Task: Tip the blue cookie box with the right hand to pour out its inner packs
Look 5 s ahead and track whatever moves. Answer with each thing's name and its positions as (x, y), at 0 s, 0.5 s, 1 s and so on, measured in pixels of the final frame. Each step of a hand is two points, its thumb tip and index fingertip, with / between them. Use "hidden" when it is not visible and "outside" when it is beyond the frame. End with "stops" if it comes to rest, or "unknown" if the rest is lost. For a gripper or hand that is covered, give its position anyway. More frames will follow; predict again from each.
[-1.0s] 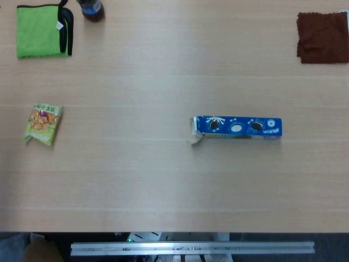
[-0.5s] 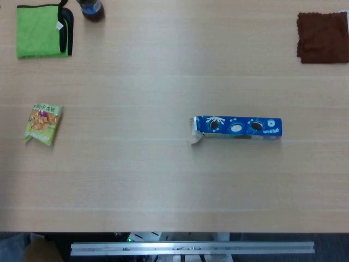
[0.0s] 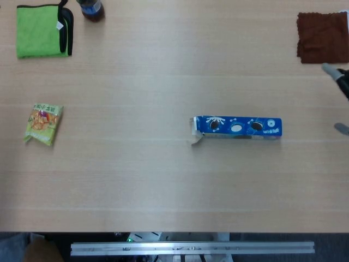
blue cookie box: (238, 127) (238, 127) (238, 127) (238, 127) (242, 120) (250, 99) (256, 88) (259, 84) (263, 79) (267, 81) (273, 101)
dark blue cookie pack: hidden hidden hidden hidden hidden hidden hidden (179, 128) (171, 129) (170, 127) (170, 127)
five-fingered robot hand: (336, 126)/(324, 65) (284, 148)/(255, 100) (268, 148)/(239, 108) (255, 143)/(235, 112) (255, 131)/(241, 108) (262, 109)/(247, 89) (264, 96)/(247, 79) (261, 95)/(244, 80) (265, 92)/(249, 75) (275, 90)/(258, 72) (280, 109)/(261, 78)

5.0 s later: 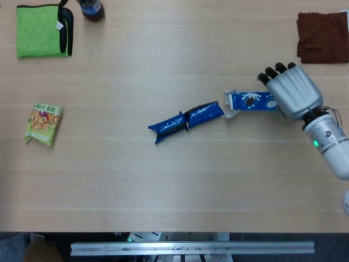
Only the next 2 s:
five-fingered robot hand: (279, 110)/(260, 80) (290, 98)/(268, 51) outside outside outside

